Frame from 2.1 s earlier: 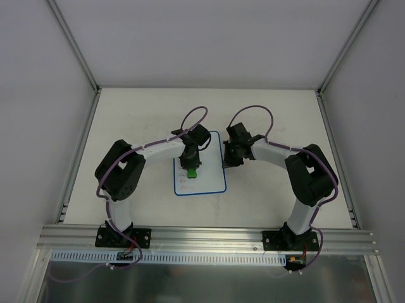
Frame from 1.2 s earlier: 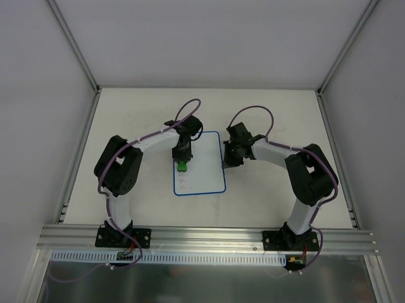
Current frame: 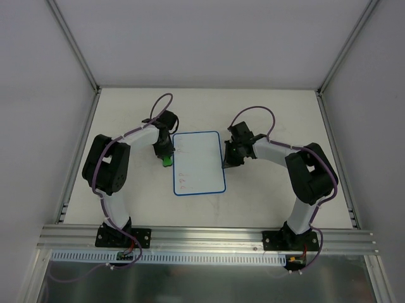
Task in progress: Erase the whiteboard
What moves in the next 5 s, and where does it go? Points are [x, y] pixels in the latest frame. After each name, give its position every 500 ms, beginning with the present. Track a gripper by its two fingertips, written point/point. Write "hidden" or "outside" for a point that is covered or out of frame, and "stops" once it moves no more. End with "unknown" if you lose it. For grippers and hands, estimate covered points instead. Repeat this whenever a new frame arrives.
green bone-shaped eraser: [166, 158] [192, 143] [192, 145] [172, 146] [174, 137] [188, 137] [176, 139] [162, 140] [172, 156] [191, 179] [193, 179]
robot's left gripper: [166, 158]/[169, 157] [191, 142]/[195, 142] [190, 146]/[193, 145] [165, 150]/[168, 149] [176, 131]/[179, 131] [189, 138]/[192, 138] [178, 140]/[181, 140] [156, 142]/[159, 141] [176, 157]/[179, 157] [191, 177]/[194, 177] [191, 178]/[194, 178]

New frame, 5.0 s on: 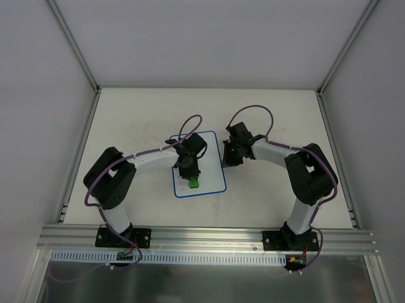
green bone-shaped eraser: [193, 179] [179, 177] [170, 182] [195, 182] [195, 183] [171, 187] [158, 186] [161, 187] stops
robot's left gripper: [191, 178]/[194, 178] [177, 175]/[180, 174] [166, 182]/[170, 181] [197, 179]/[201, 179] [194, 184]/[197, 183] [169, 186]/[172, 185] [156, 183]/[159, 182] [154, 186]/[165, 184] [148, 167]/[171, 162] [107, 145]/[133, 140] [96, 167]/[121, 162]
robot's right gripper: [223, 166]/[223, 166] [223, 166]/[223, 166] [223, 166]/[223, 166] [223, 166]/[223, 166] [223, 166]/[223, 166] [223, 166]/[223, 166] [223, 166]/[223, 166] [227, 170]/[236, 171] [248, 148]/[269, 149] [305, 147]/[334, 152] [304, 163]/[332, 166]

